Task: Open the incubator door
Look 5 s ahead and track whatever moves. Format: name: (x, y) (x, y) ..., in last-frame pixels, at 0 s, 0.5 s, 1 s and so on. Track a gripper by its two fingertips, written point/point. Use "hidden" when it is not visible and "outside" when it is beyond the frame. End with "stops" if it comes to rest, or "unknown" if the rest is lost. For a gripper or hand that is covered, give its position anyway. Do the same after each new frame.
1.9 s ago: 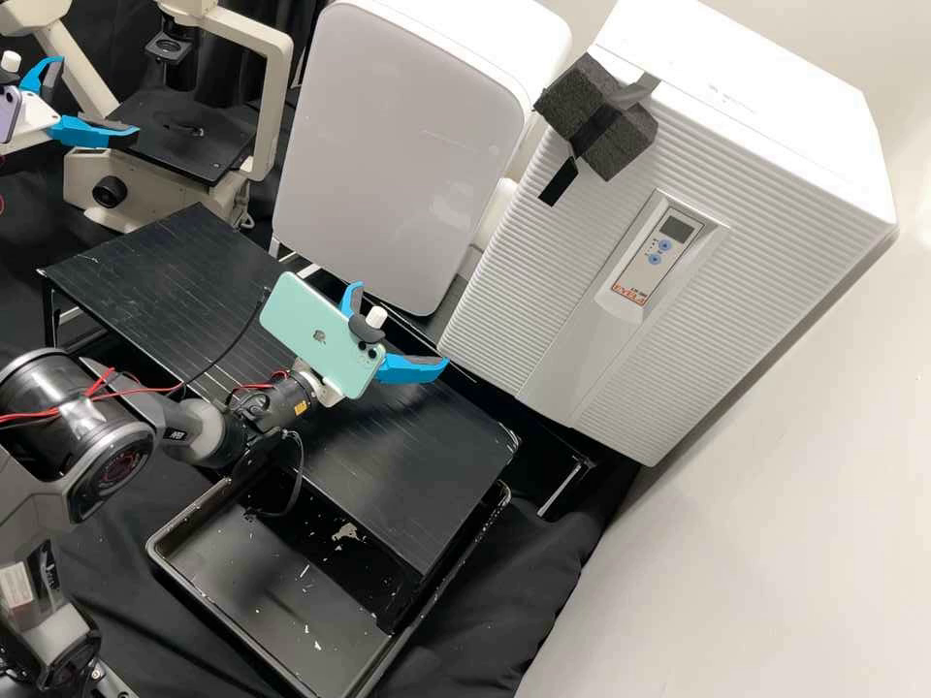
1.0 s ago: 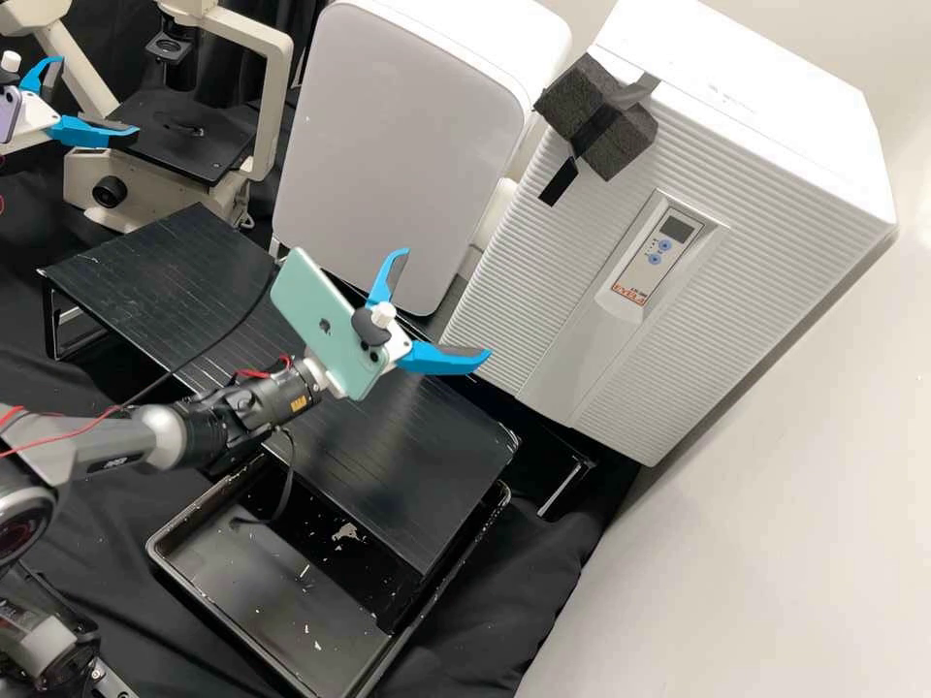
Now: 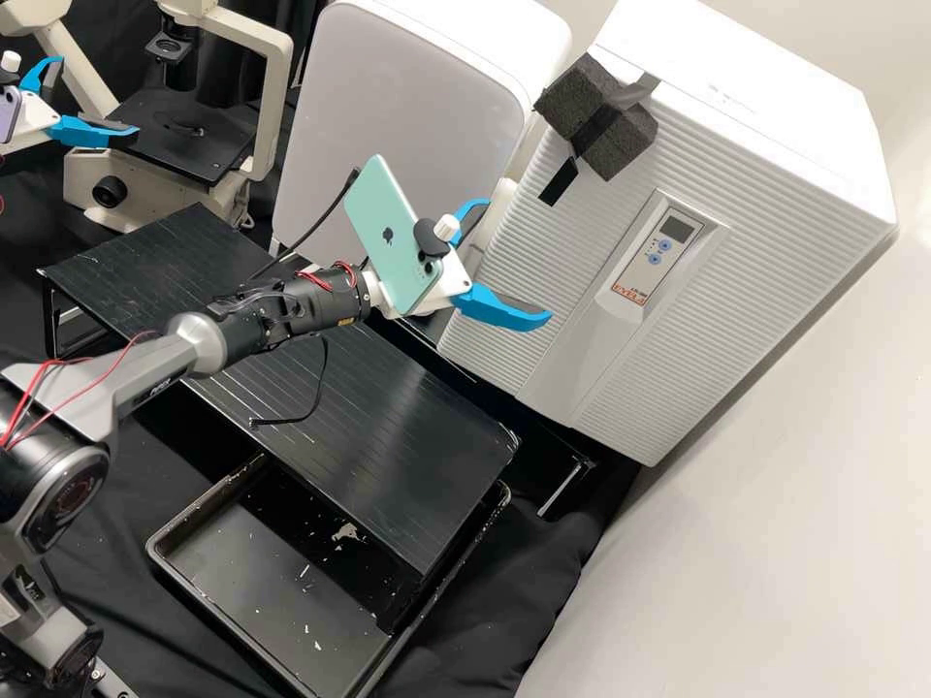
robot's right gripper: (542, 312)/(478, 196) (540, 264)/(510, 212) (537, 268)/(508, 216) (537, 266)/(507, 215) (532, 262)/(502, 212) (530, 260)/(499, 211) (527, 262)/(495, 213) (524, 282)/(492, 230) (546, 312)/(476, 183) (527, 263)/(445, 163) (553, 279)/(480, 179)

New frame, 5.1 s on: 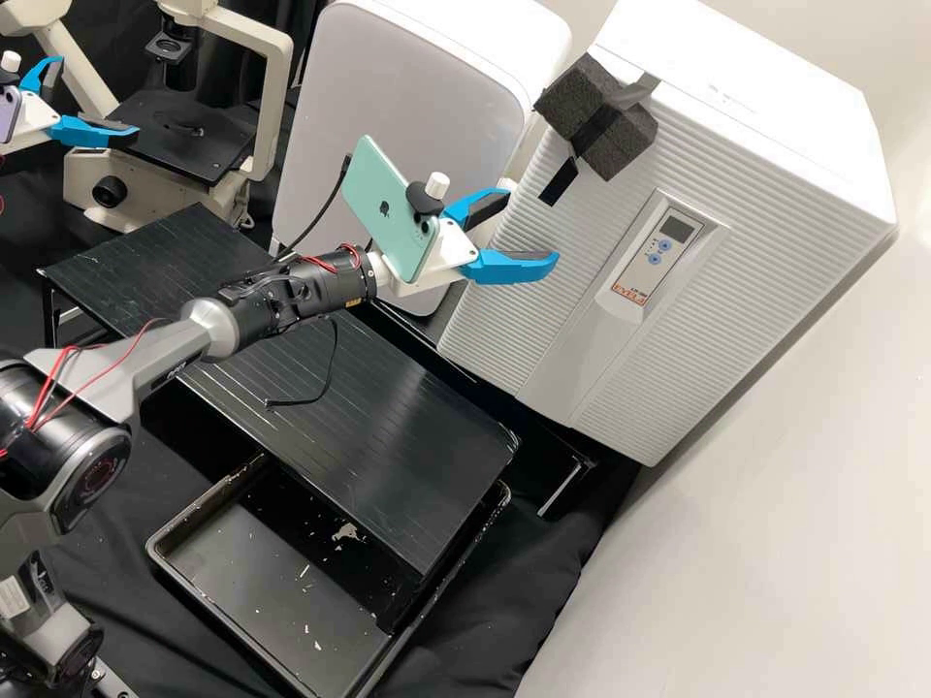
white ribbed incubator door: (643, 273) (643, 273) (643, 273) (643, 273) (643, 273) (643, 273) (643, 275) (644, 284) (647, 294) (651, 302) (650, 301)
robot's right gripper: (554, 279)/(482, 178) (544, 246)/(512, 202) (548, 249)/(516, 204) (546, 249)/(514, 204) (540, 257)/(509, 210) (540, 265)/(508, 218) (534, 271)/(502, 223) (521, 291)/(488, 238) (511, 336)/(485, 270) (518, 344)/(493, 278) (525, 379)/(465, 236)

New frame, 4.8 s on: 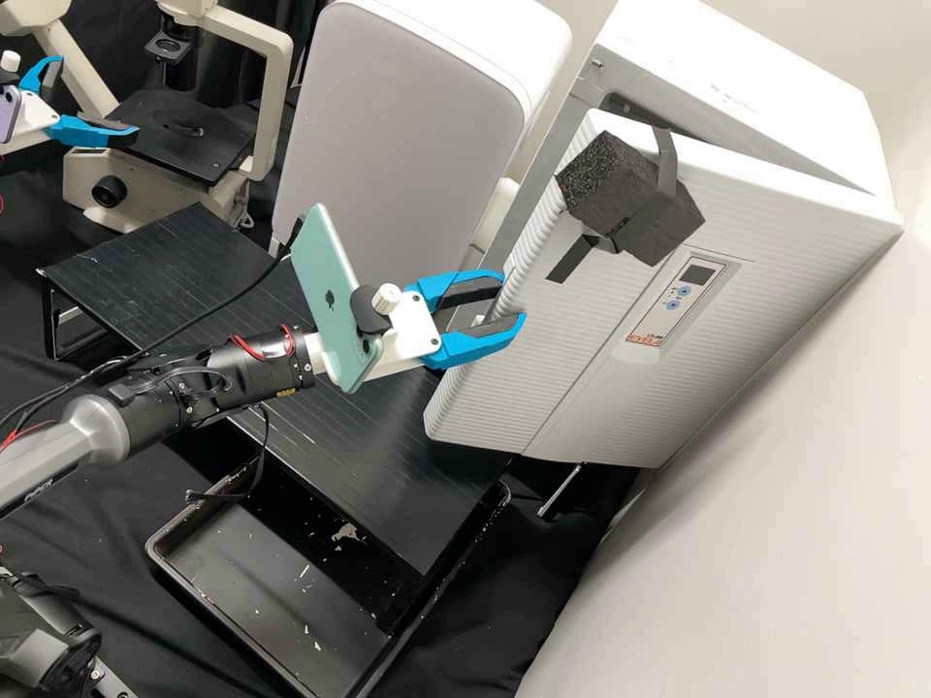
white ribbed incubator door: (650, 302) (649, 300) (650, 301) (648, 297) (647, 293) (649, 297) (654, 308) (690, 354) (669, 331) (659, 318) (656, 313)
robot's right gripper: (524, 380)/(464, 236) (523, 337)/(496, 272) (524, 343)/(498, 280) (530, 390)/(474, 251) (535, 374)/(479, 238) (535, 381)/(485, 241) (530, 429)/(499, 277) (487, 594)/(535, 388) (503, 455)/(487, 288) (385, 201)/(270, 74) (439, 208)/(325, 111)

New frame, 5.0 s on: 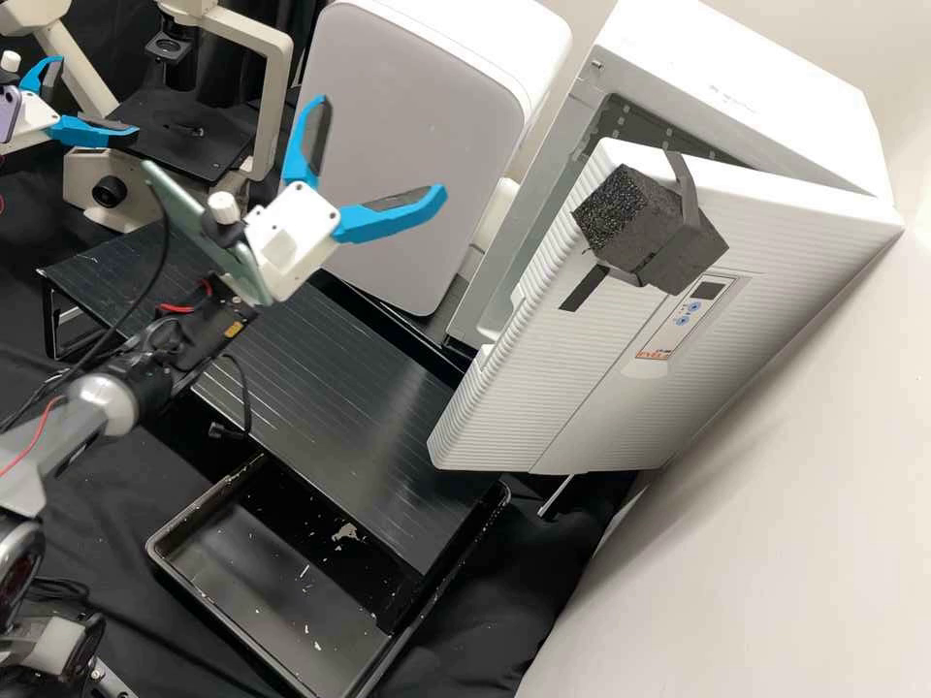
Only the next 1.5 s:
white ribbed incubator door: (656, 313) (656, 313) (660, 319) (680, 349)
robot's right gripper: (439, 208)/(325, 111) (519, 279)/(430, 179) (536, 360)/(477, 252) (543, 413)/(503, 295)

